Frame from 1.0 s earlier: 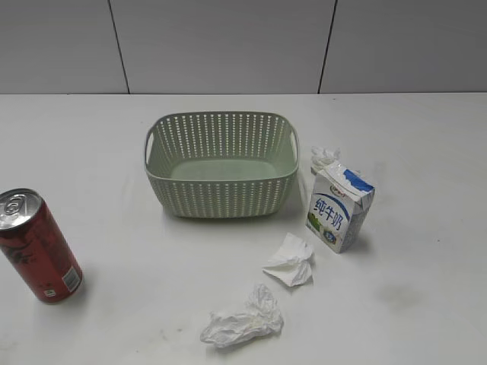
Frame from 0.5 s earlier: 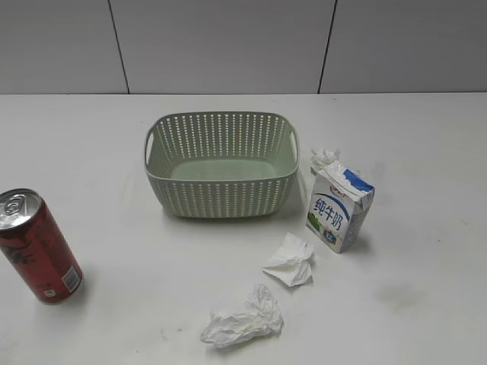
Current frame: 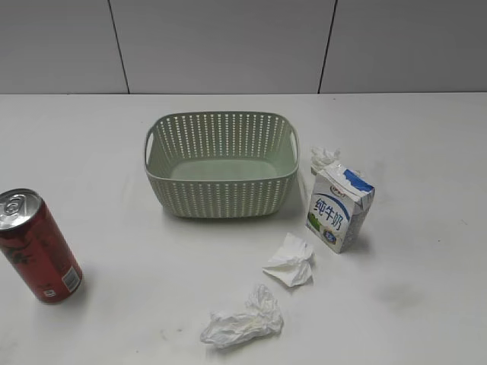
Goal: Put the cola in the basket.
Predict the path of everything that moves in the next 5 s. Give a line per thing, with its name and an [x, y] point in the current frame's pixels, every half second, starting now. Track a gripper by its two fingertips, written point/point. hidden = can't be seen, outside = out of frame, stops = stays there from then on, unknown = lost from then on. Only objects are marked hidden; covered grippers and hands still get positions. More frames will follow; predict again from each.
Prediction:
red cola can: [38, 247] [38, 247] [38, 247] [38, 247] [38, 247] [38, 247] [38, 247] [37, 239] [47, 187] [99, 100] [163, 105]
black robot gripper: outside outside outside outside [32, 229]/[2, 214] [38, 238]/[6, 221] [46, 249]/[13, 230] [48, 243]/[14, 224] [60, 185]/[25, 168] [113, 91]/[78, 76] [178, 97]/[145, 82]

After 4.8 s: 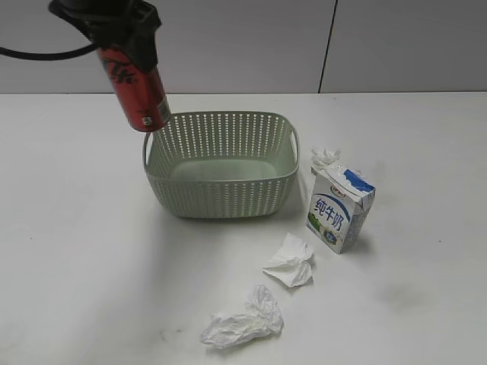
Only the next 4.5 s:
red cola can: [134, 81] [192, 128] [200, 136] [208, 144] stops
black robot gripper: [148, 71]/[115, 57] [207, 122]/[176, 107] [217, 131]/[185, 115] [226, 140]/[193, 123] [220, 95]/[187, 77] [121, 39]/[74, 27] outside outside outside outside

